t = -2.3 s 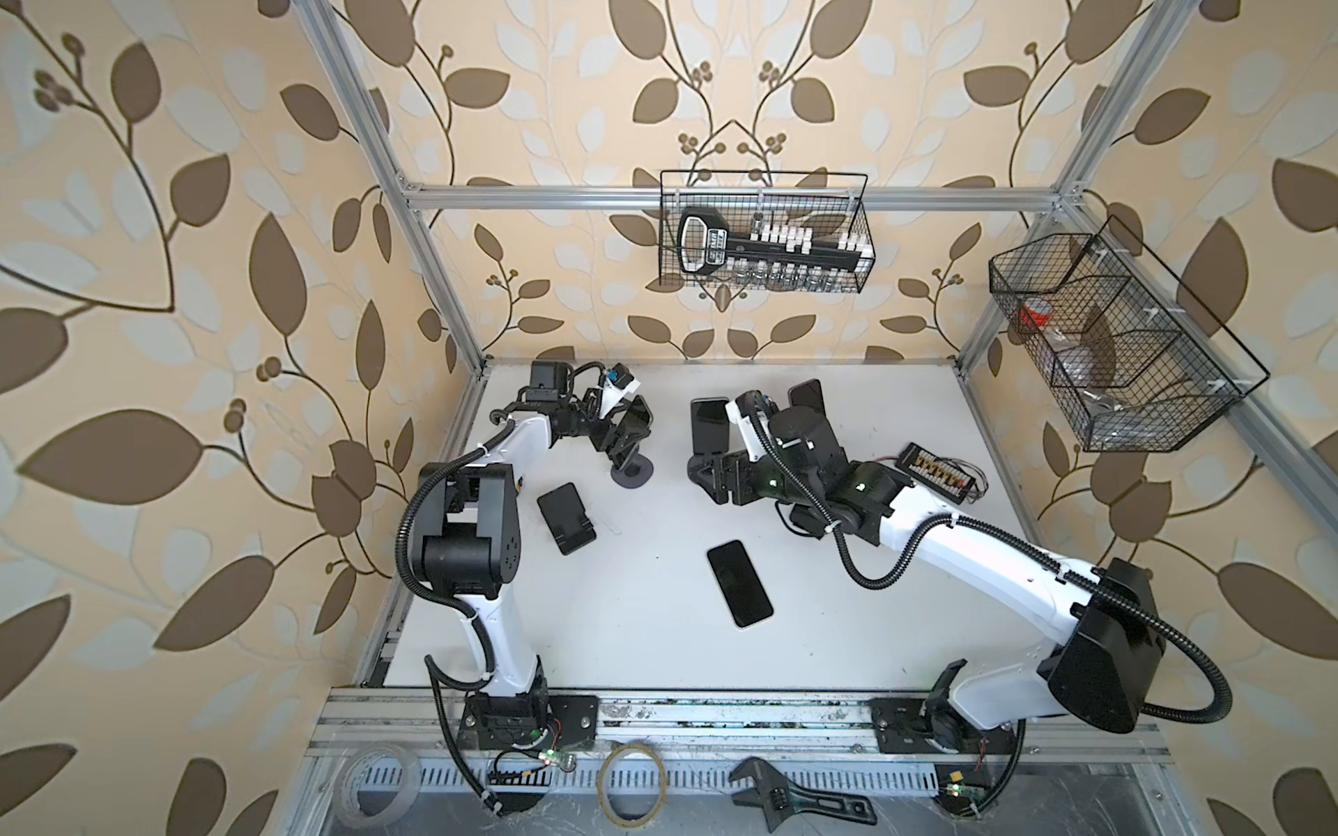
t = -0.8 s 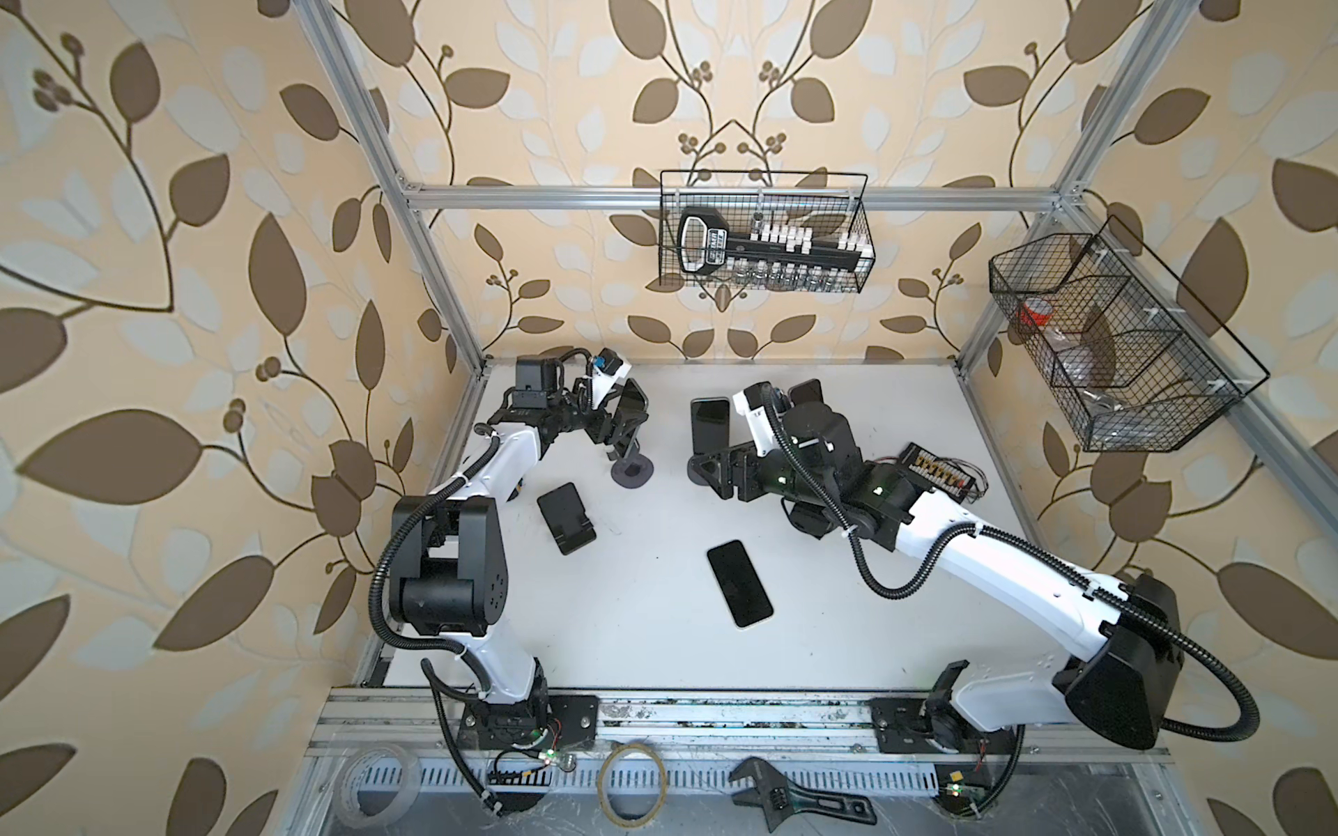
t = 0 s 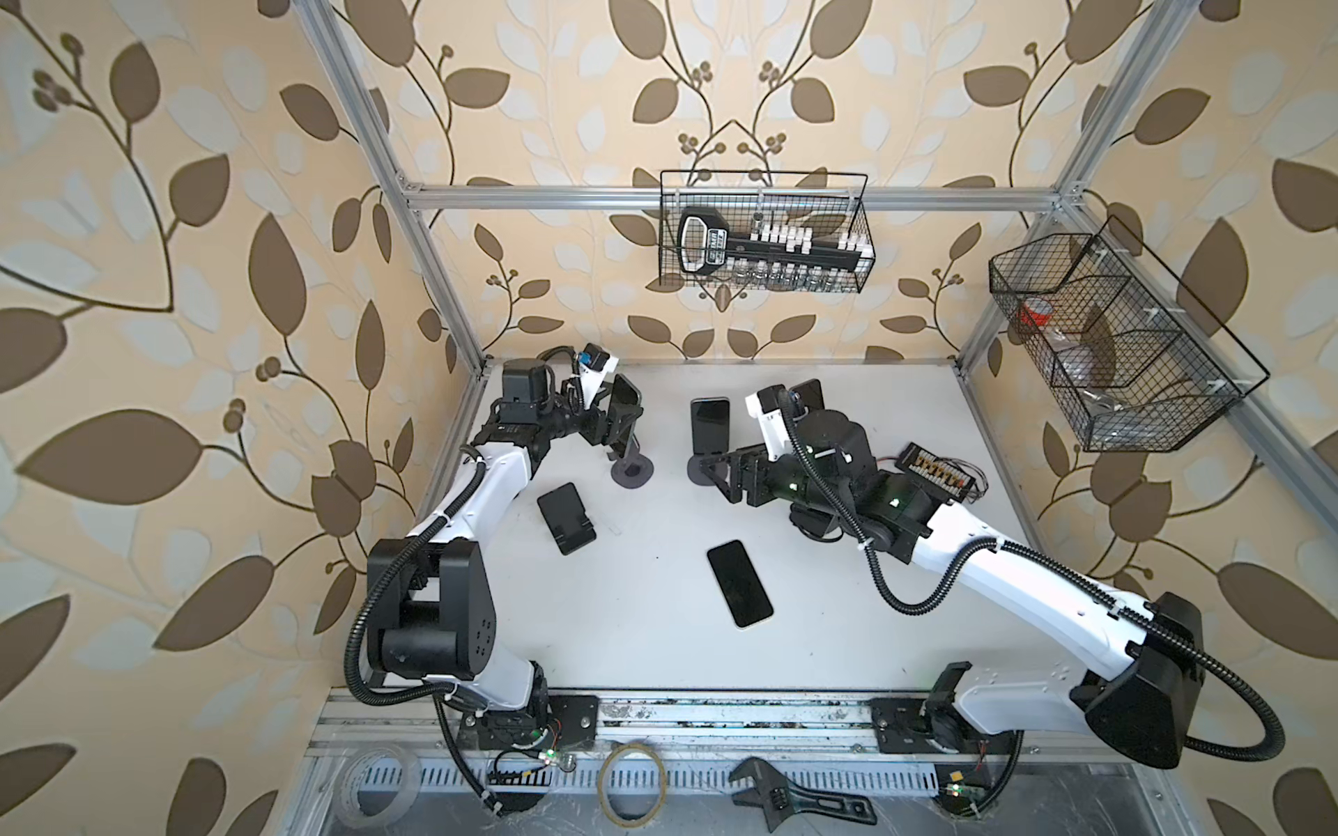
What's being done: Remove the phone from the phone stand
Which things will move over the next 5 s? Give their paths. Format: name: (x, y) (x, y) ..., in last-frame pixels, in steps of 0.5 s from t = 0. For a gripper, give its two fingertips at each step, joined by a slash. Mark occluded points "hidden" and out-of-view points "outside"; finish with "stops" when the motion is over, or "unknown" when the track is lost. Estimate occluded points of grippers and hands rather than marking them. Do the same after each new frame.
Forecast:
black smartphone: (623, 416) (629, 422) (636, 426) (636, 441) (636, 456) (637, 474) (638, 492) (642, 508) (646, 524) (651, 542) (657, 577)
robot's left gripper: (615, 388)/(639, 409) (624, 396)/(648, 416) (630, 400)/(657, 419) (633, 415)/(662, 428) (623, 428)/(655, 438) (623, 459)/(656, 469) (625, 463)/(658, 472) (636, 477)/(668, 485) (637, 484)/(671, 486) (633, 518)/(667, 513) (637, 565)/(671, 555)
robot's right gripper: (702, 465)/(735, 455) (700, 468)/(733, 458) (697, 469)/(731, 460) (694, 476)/(728, 468) (694, 485)/(729, 476) (704, 509)/(738, 500) (710, 512)/(745, 504) (712, 506)/(748, 499) (719, 506)/(754, 499) stops

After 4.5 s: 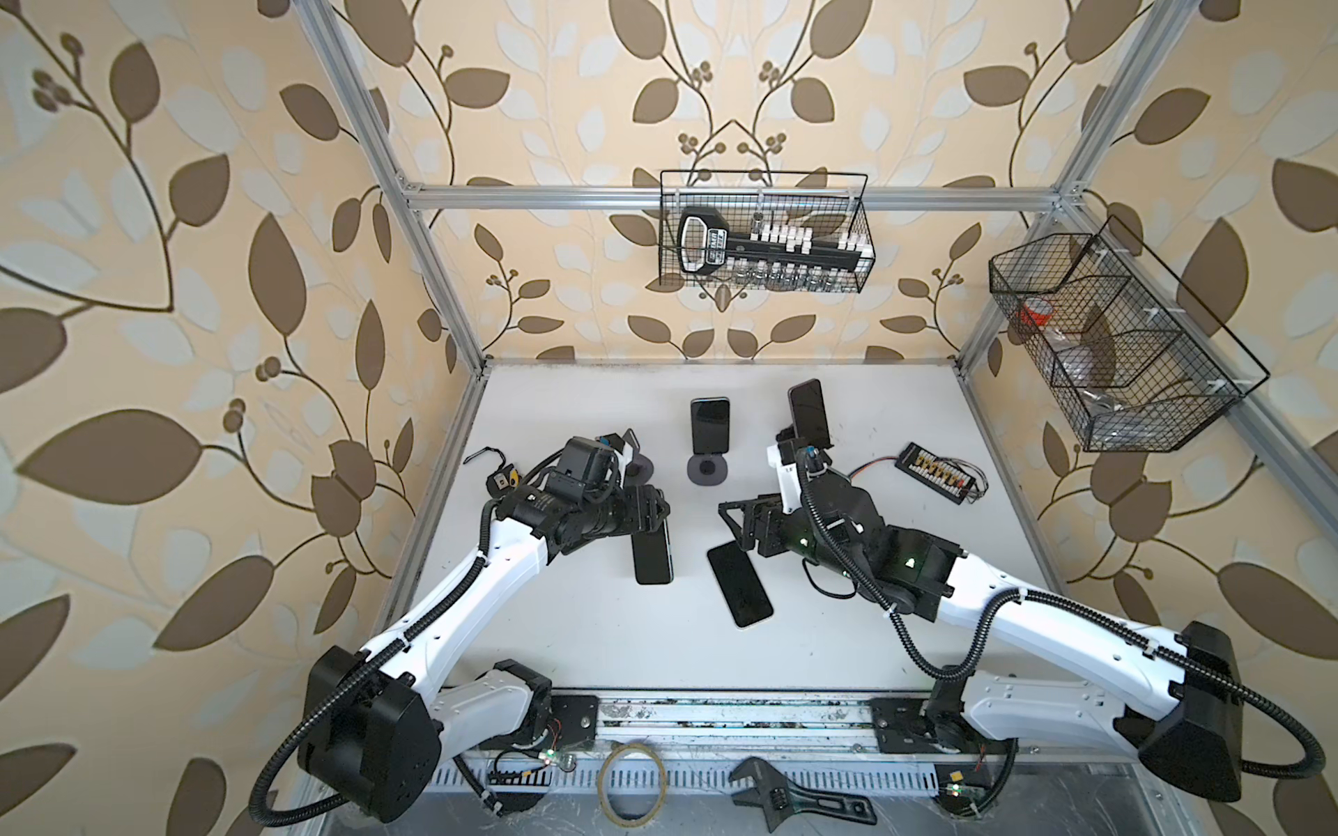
black smartphone: (650, 539) (656, 575) (662, 593) (665, 597) (667, 603) (669, 606) (674, 608) (682, 603) (689, 597) stops
robot's left gripper: (633, 516)/(667, 510) (637, 563)/(671, 554) (639, 573)/(671, 557) (642, 578)/(673, 560) (640, 587)/(671, 568) (642, 589)/(673, 568) (650, 590)/(682, 571) (660, 586)/(690, 567) (666, 581)/(698, 563) stops
robot's right gripper: (720, 508)/(757, 501) (725, 509)/(761, 502) (727, 511)/(764, 504) (728, 511)/(764, 504) (727, 512)/(764, 505) (728, 510)/(765, 503) (730, 511)/(768, 505) (728, 515)/(765, 509) (734, 516)/(771, 511) (744, 521)/(782, 516) (751, 518)/(790, 514)

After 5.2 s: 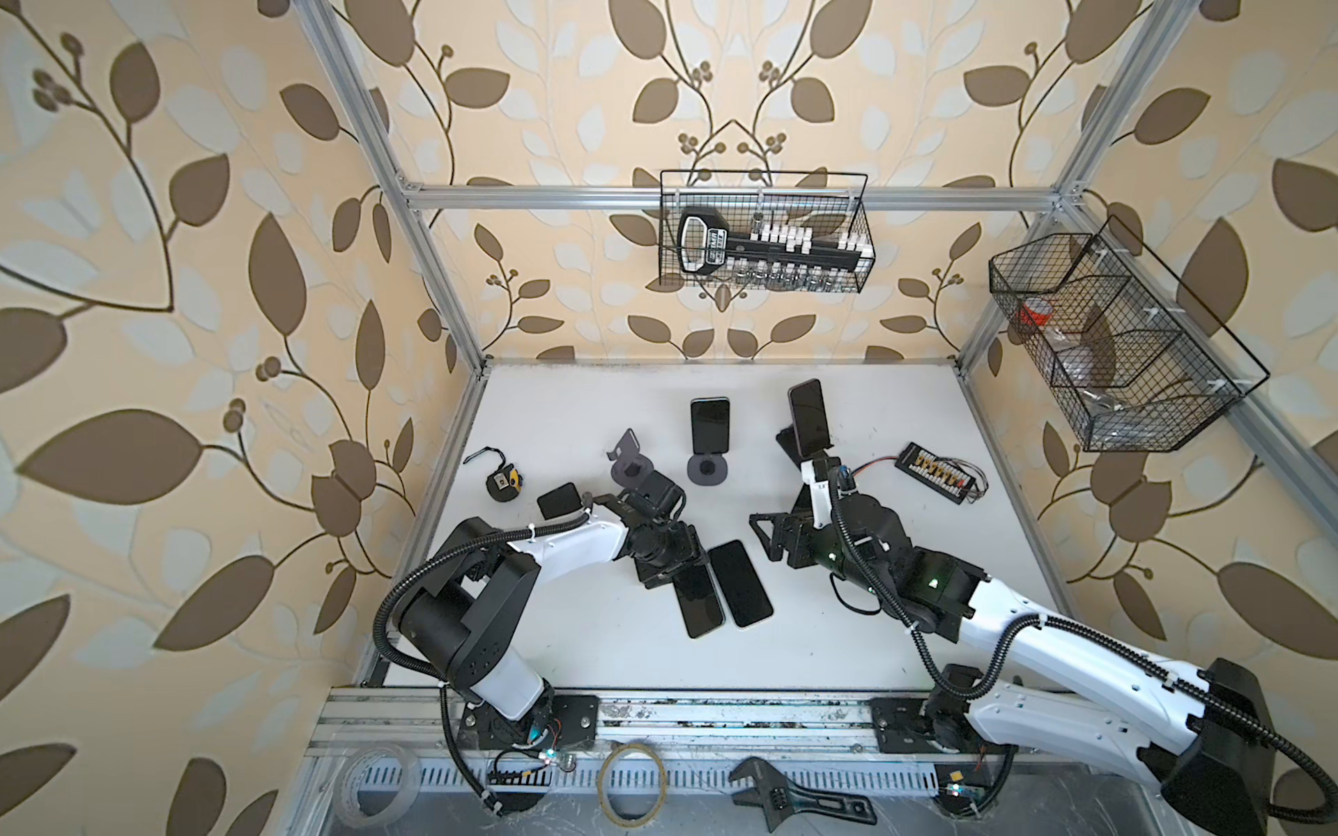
robot's left gripper: (674, 579)/(705, 562) (667, 586)/(699, 569) (664, 589)/(697, 572) (671, 592)/(704, 575) (673, 592)/(706, 575) (670, 593)/(709, 571) (663, 593)/(702, 571) (656, 561)/(697, 541) (667, 517)/(710, 511) (680, 477)/(726, 495) (665, 461)/(711, 497)
robot's right gripper: (752, 519)/(791, 514) (754, 517)/(794, 512) (754, 516)/(795, 511) (755, 514)/(797, 510) (757, 515)/(800, 511) (758, 516)/(802, 512) (759, 517)/(803, 513) (756, 508)/(802, 506) (759, 495)/(807, 496) (765, 485)/(815, 489) (770, 482)/(817, 487)

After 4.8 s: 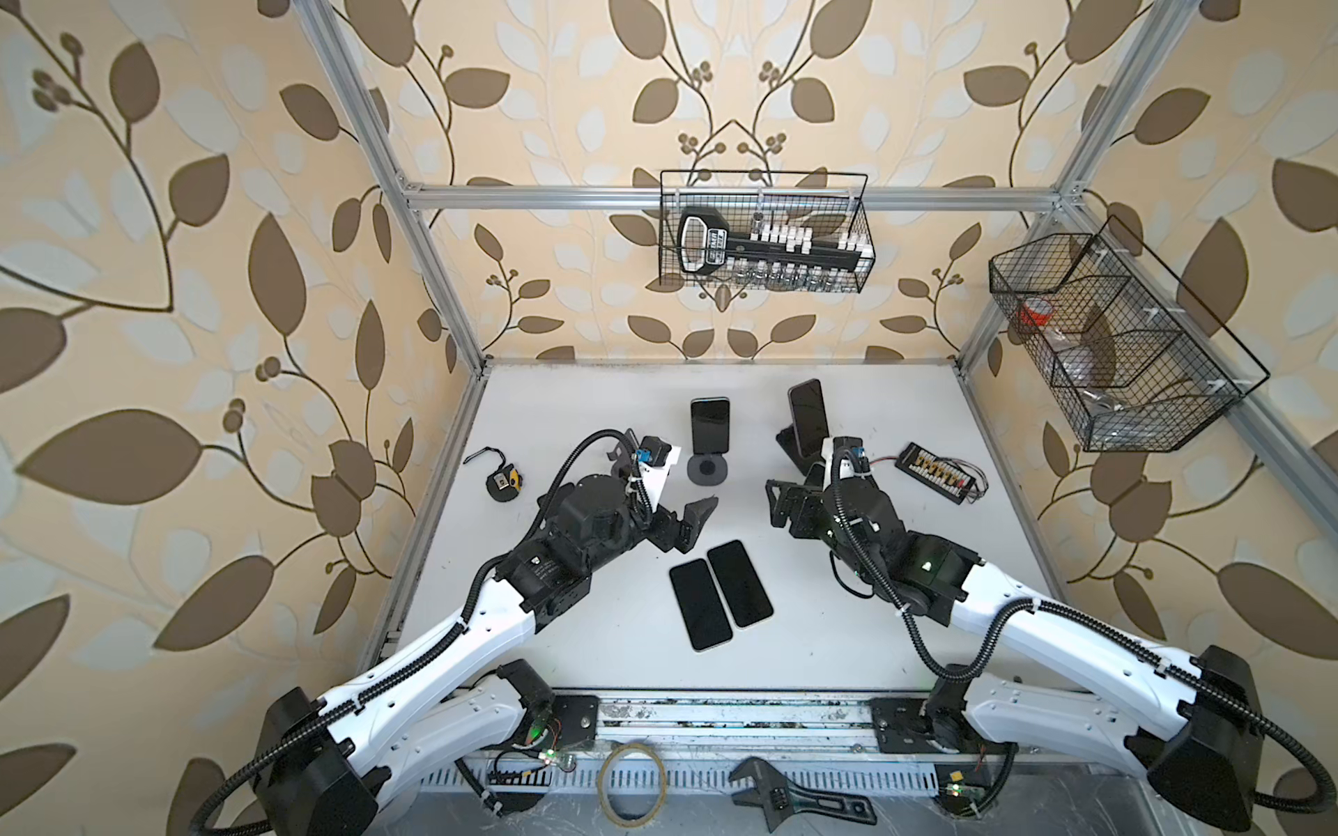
robot's left gripper: (670, 471)/(715, 501) (657, 457)/(705, 495) (639, 450)/(691, 479) (625, 447)/(679, 470) stops
robot's right gripper: (769, 484)/(818, 489) (766, 486)/(813, 490) (758, 473)/(806, 478) (755, 474)/(802, 479) (744, 466)/(790, 471) (728, 454)/(780, 458) (709, 424)/(764, 426) (692, 417)/(746, 415) (685, 417)/(738, 413) stops

